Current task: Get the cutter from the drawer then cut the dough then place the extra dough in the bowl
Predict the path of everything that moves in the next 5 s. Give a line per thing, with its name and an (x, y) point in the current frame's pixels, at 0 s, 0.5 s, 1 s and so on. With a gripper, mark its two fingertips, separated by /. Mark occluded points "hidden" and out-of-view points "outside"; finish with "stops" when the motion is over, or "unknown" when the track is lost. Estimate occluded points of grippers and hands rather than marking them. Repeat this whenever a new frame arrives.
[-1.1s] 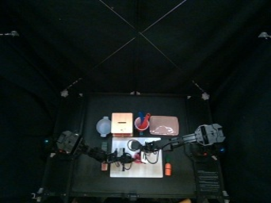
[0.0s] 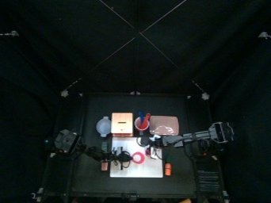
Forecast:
pink dough ring: (138, 158) (136, 157) (135, 156) (135, 156) (135, 156) (135, 156) (135, 155) (134, 151) (134, 147) (123, 137) (112, 126)
left gripper: (133, 158)/(133, 159) (131, 155)/(131, 157) (130, 153)/(130, 155) (129, 152)/(129, 156) (130, 152)/(130, 157) (130, 153)/(130, 156) (131, 152)/(131, 154) (132, 148)/(132, 150) (133, 144)/(133, 146) (122, 133)/(122, 135) (111, 123)/(111, 125)
right gripper: (148, 149)/(148, 153) (150, 147)/(149, 152) (147, 146)/(147, 151) (141, 143)/(139, 150) (139, 142)/(138, 150) (141, 142)/(140, 150) (143, 142)/(142, 149) (145, 142)/(143, 149) (147, 142)/(145, 149) stops

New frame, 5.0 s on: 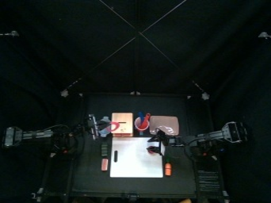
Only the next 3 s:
pink dough ring: (112, 126) (105, 124) stops
left gripper: (111, 123)/(111, 125) (104, 121)/(104, 123) (102, 122)/(104, 125) (103, 119)/(106, 125) (107, 122)/(110, 129) (112, 126)/(114, 134) (117, 130)/(118, 139)
right gripper: (147, 142)/(146, 149) (147, 142)/(146, 149) (147, 142)/(146, 149) (146, 142)/(145, 149) (144, 141)/(143, 149) (142, 139)/(142, 148) (141, 138)/(141, 148)

